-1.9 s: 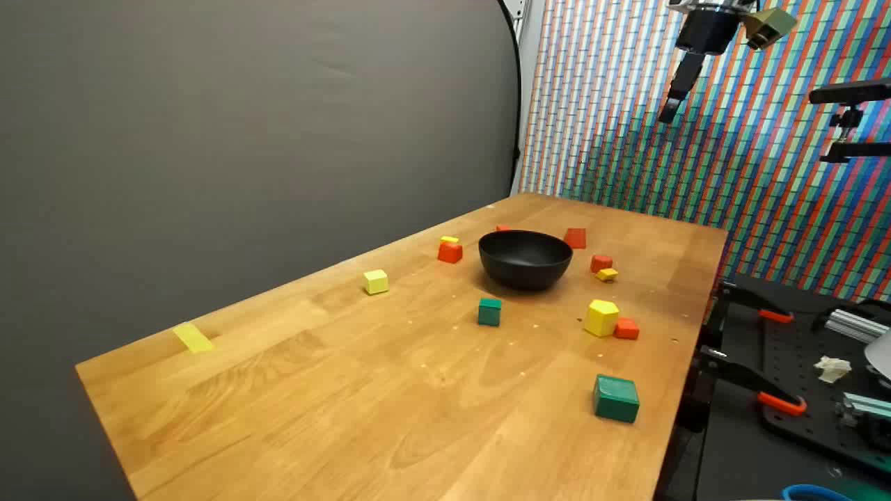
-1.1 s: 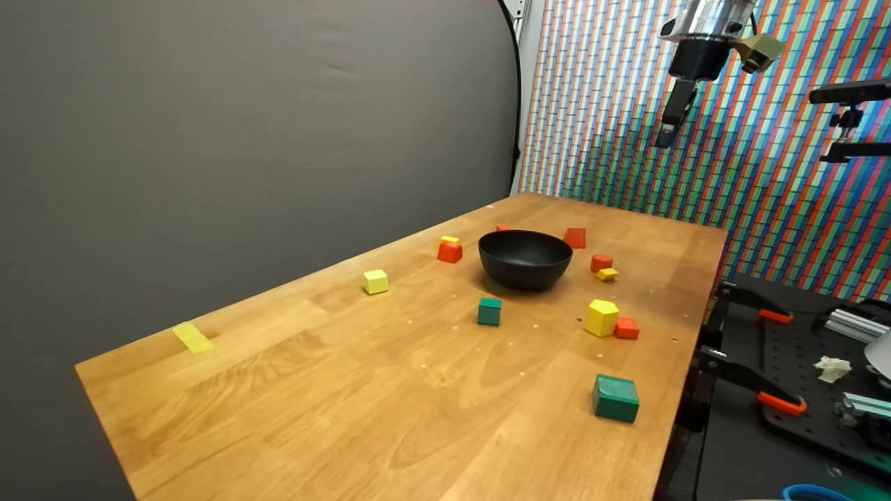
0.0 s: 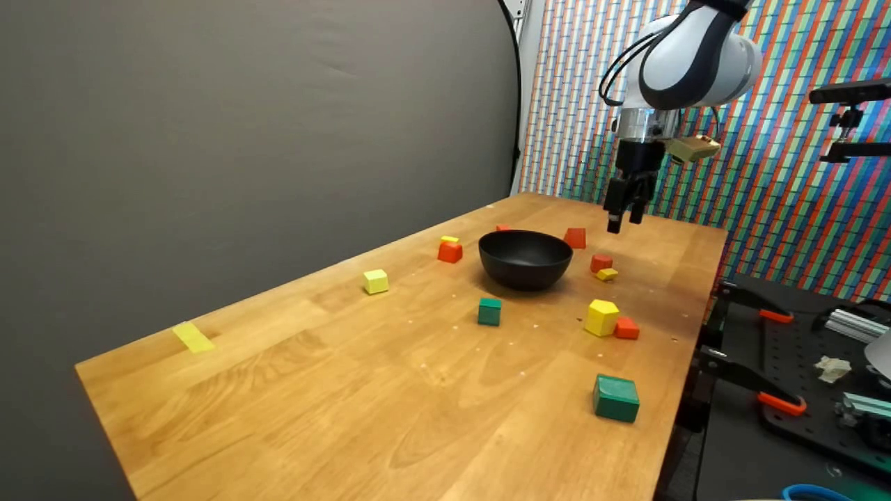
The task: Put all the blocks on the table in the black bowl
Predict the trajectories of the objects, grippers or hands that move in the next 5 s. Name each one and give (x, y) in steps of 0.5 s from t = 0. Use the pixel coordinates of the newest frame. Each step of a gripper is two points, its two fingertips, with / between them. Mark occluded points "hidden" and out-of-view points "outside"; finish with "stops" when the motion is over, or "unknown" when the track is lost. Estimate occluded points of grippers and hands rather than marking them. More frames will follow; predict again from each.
small red block: (601, 263) (601, 263) (602, 263) (608, 252) (588, 190) (560, 193) (533, 228) (511, 259) stops
gripper: (634, 224)/(614, 233) (616, 240)/(595, 248) (615, 261)/(603, 266) (616, 258)/(609, 262) (601, 187)/(599, 195) (559, 182)/(559, 190) (553, 228)/(553, 239) (555, 201)/(554, 219) (616, 189)/(622, 204) (643, 225)/(653, 237) (632, 256)/(640, 269)

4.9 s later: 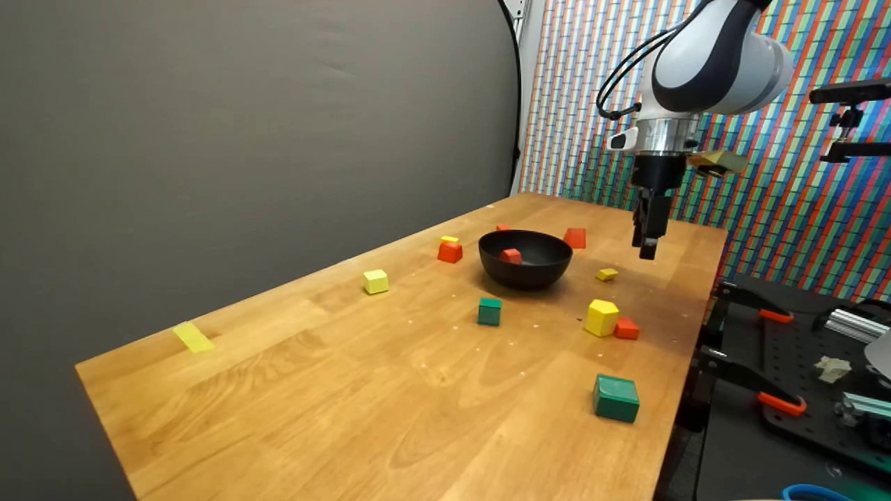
gripper: (638, 248)/(646, 259) (610, 267)/(612, 284) (596, 271)/(592, 282) (603, 261)/(602, 262) (609, 243)/(604, 252) (619, 251)/(612, 267) (614, 276)/(609, 293) (608, 273)/(606, 279) (584, 238)/(582, 243) (545, 235)/(542, 241) (546, 212)/(534, 228)

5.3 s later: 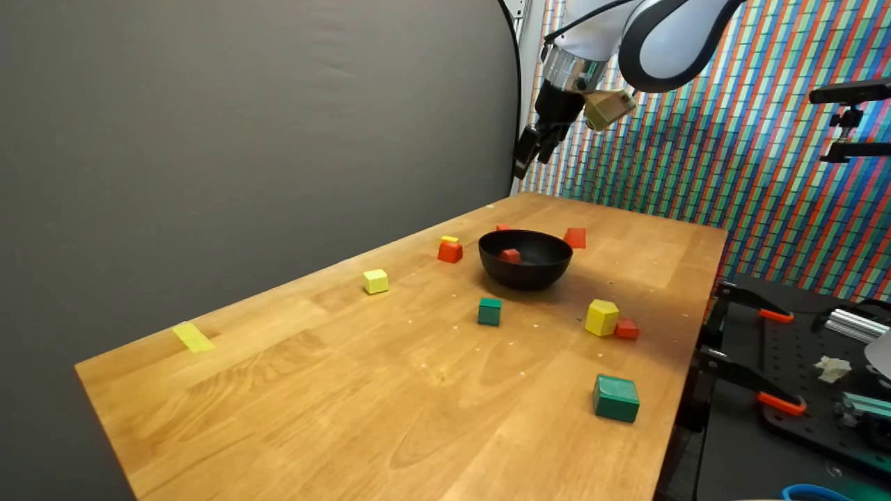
red block: (504, 232) (504, 232) (504, 232) (504, 232) (504, 229) (502, 207) (515, 184) (535, 211) (533, 237) (526, 261) (525, 266)
gripper: (540, 164)/(519, 179) (544, 170)/(522, 185) (526, 196)/(501, 209) (519, 211)/(492, 222) (516, 234)/(498, 241) (506, 204)/(497, 208) (518, 178)/(510, 182) (546, 213)/(538, 217) (558, 211)/(536, 220) (616, 200)/(581, 207) (611, 225)/(573, 226)

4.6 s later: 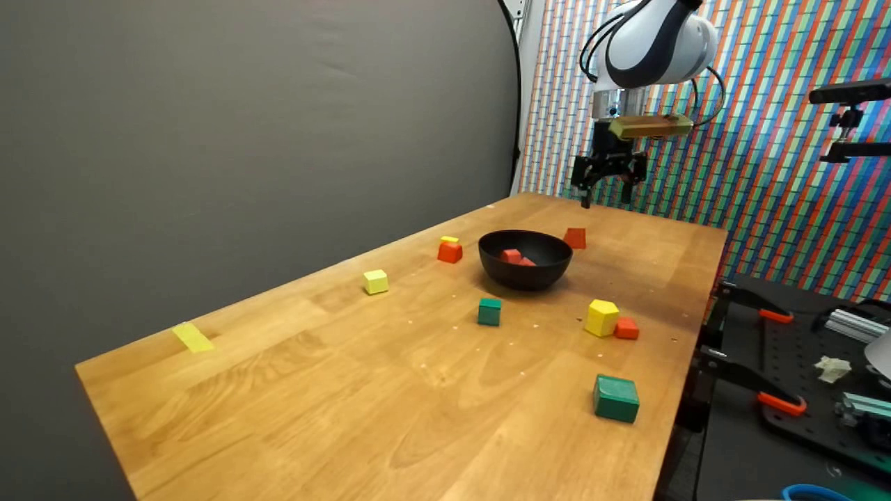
red trapezoid block: (575, 238) (573, 238) (572, 238) (561, 222) (530, 174) (508, 205) (515, 225) (525, 244) (529, 253) stops
gripper: (623, 203)/(587, 208) (605, 230)/(567, 230) (587, 240)/(556, 239) (571, 234)/(553, 234) (534, 177)/(517, 178) (508, 208)/(490, 210) (528, 226)/(506, 233) (507, 188)/(481, 199) (457, 182)/(439, 190) (474, 201)/(455, 211) (446, 242)/(424, 254)

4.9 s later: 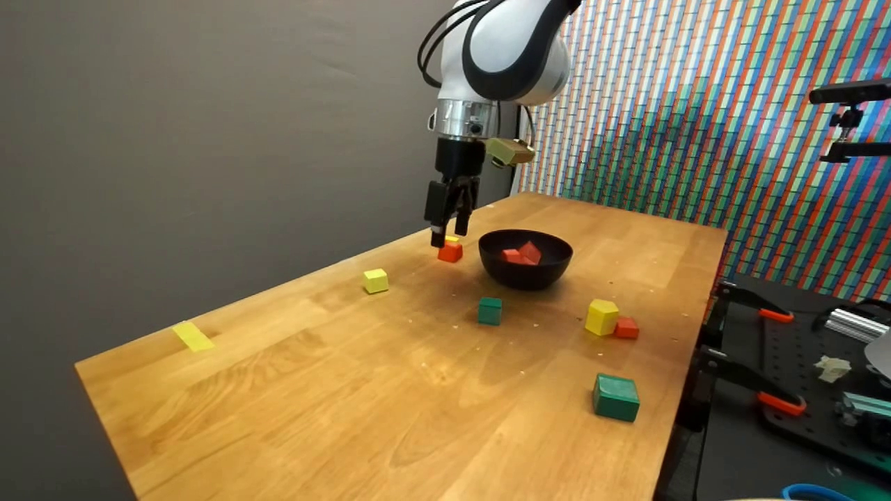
pale yellow cube: (376, 281) (377, 281) (377, 281) (380, 280) (380, 280) (380, 280) (380, 280) (380, 280) (378, 279) (378, 274) (388, 250)
gripper: (461, 235)/(440, 247) (410, 249)/(378, 262) (395, 276)/(363, 289) (373, 267)/(363, 270) (383, 231)/(372, 233) (409, 259)/(375, 266) (414, 267)/(374, 276) (402, 287)/(379, 293) (389, 281)/(361, 287) (390, 278)/(351, 286) (382, 279)/(364, 283)

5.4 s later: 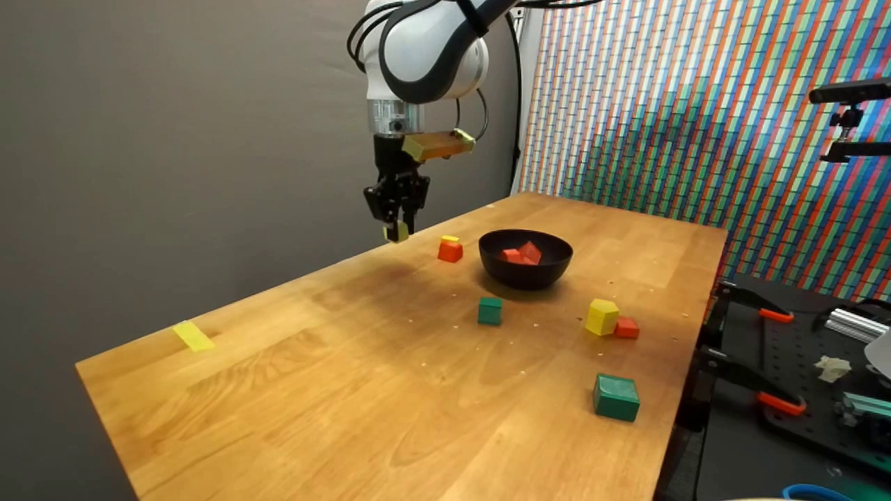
pale yellow cube: (395, 231) (472, 213) (547, 259) (538, 267) stops
gripper: (409, 234)/(395, 241) (484, 213)/(473, 220) (563, 222)/(550, 231) (550, 198)/(526, 208) (498, 202)/(485, 216) (462, 229)/(451, 245) (460, 240)/(444, 254) (456, 241)/(434, 254) (470, 247)/(446, 260) (462, 261)/(449, 268) (449, 254)/(447, 255)

